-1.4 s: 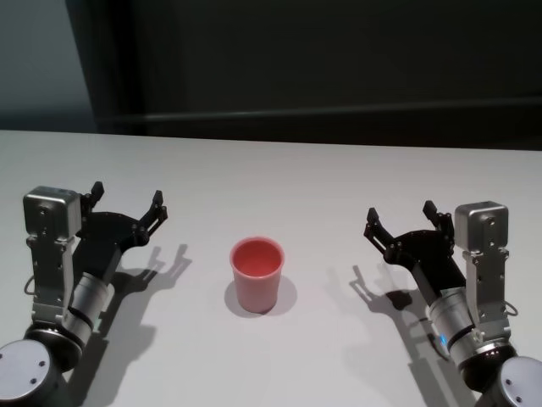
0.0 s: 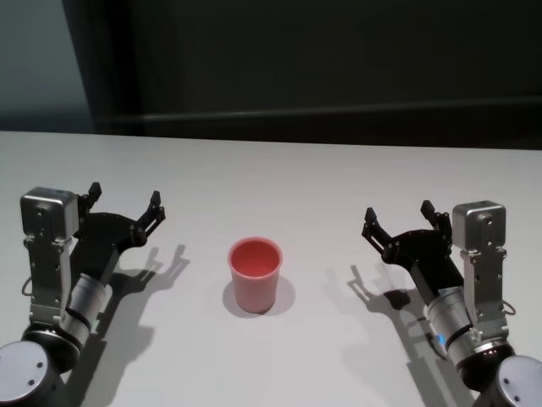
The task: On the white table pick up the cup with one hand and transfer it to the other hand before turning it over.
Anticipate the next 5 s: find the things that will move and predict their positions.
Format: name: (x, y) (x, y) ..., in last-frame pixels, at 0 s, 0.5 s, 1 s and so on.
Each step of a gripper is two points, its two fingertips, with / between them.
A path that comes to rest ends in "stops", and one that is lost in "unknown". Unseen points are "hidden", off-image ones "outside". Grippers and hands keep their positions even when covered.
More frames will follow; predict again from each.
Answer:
robot's left gripper: (99, 186)/(154, 194) (99, 186)/(154, 194) (99, 186)/(154, 194) (99, 186)/(154, 194) (99, 186)/(154, 194) (100, 186)/(155, 194) (100, 181)/(155, 193) (94, 163)/(150, 182) (95, 136)/(150, 167) (114, 120)/(161, 166) (135, 116)/(167, 174)

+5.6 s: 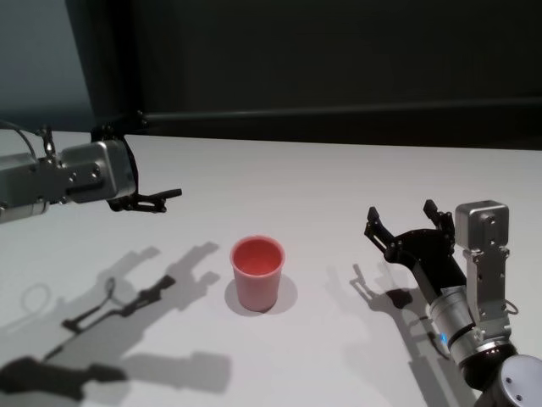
robot's left gripper: (164, 122)/(179, 186) (191, 134)/(191, 200) (214, 155)/(200, 217) (221, 182)/(197, 240) (229, 203)/(197, 256) (241, 216)/(203, 265) (251, 230)/(210, 276) (257, 242)/(214, 286) (261, 252)/(218, 294) (261, 259)/(217, 299) (260, 263)/(217, 302)

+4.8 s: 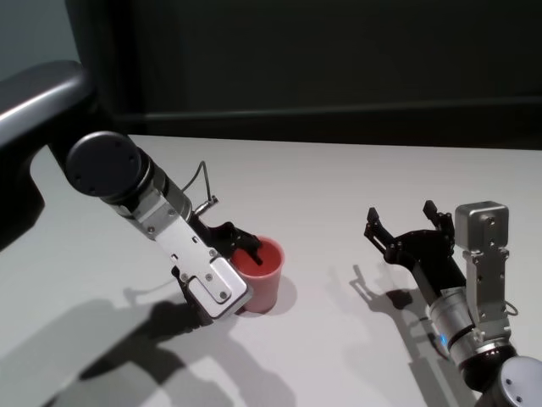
pink plastic cup: (256, 274) (256, 274) (255, 274) (255, 274) (253, 273) (252, 270) (256, 266) (262, 251) (270, 221) (274, 189) (268, 166)
robot's left gripper: (260, 262)/(217, 301) (260, 265)/(217, 304) (260, 267)/(219, 305) (255, 270)/(225, 298) (248, 274)/(232, 289) (244, 277)/(239, 282) (245, 277)/(242, 280) (254, 263)/(251, 267) (263, 234)/(261, 238) (265, 203)/(263, 208) (262, 183)/(261, 188)

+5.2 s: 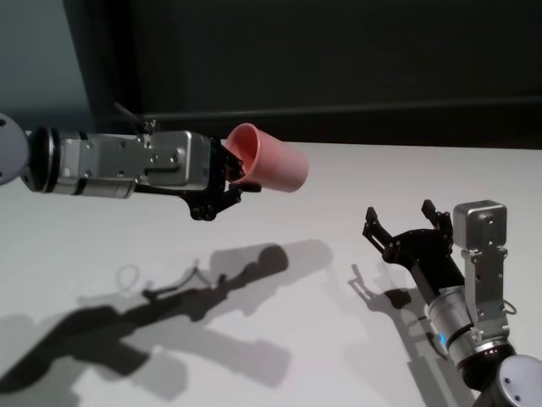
pink plastic cup: (265, 159) (263, 150) (264, 146) (266, 142) (267, 139) (267, 135) (274, 128) (282, 120) (289, 114) stops
robot's left gripper: (261, 179)/(260, 184) (258, 167)/(259, 172) (257, 156)/(259, 161) (264, 155)/(265, 159) (263, 147)/(265, 151) (264, 149)/(265, 153) (270, 150)/(271, 154) (279, 140)/(280, 144) (287, 132)/(288, 136) stops

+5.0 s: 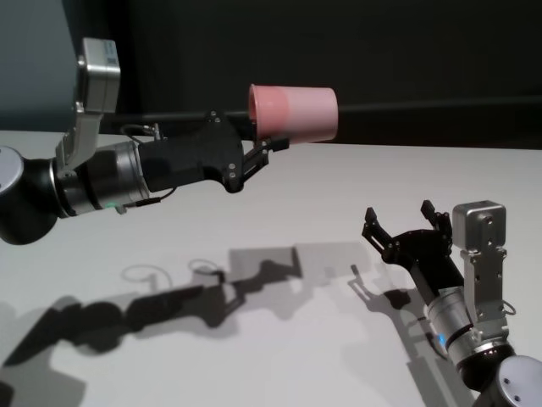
robot's right gripper: (372, 209)/(425, 203) (372, 209)/(425, 203) (380, 212)/(433, 209) (407, 209)/(455, 215) (424, 188)/(460, 206) (439, 164)/(454, 192) (450, 152)/(447, 185) (443, 145)/(432, 180) (420, 135)/(406, 171) (401, 120)/(382, 158) (386, 108)/(365, 147)

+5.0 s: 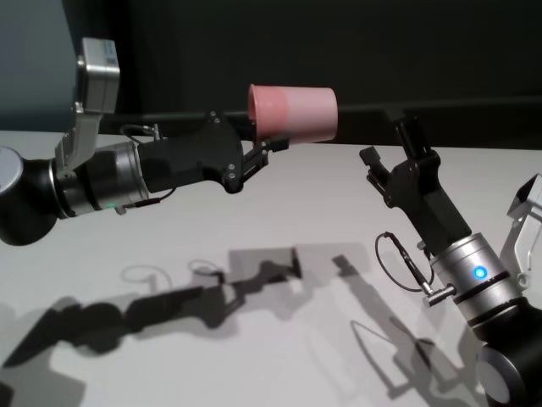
robot's left gripper: (289, 133)/(291, 137) (289, 133)/(291, 137) (289, 133)/(291, 137) (289, 133)/(291, 137) (289, 133)/(291, 137) (289, 133)/(291, 137) (289, 133)/(291, 137) (289, 133)/(291, 137) (290, 133)/(291, 138) (291, 127)/(297, 143) (288, 115)/(303, 153)
robot's right gripper: (386, 108)/(365, 147) (368, 103)/(351, 142) (347, 97)/(332, 136) (329, 92)/(315, 131) (321, 92)/(309, 130) (318, 90)/(307, 129) (317, 90)/(306, 127) stops

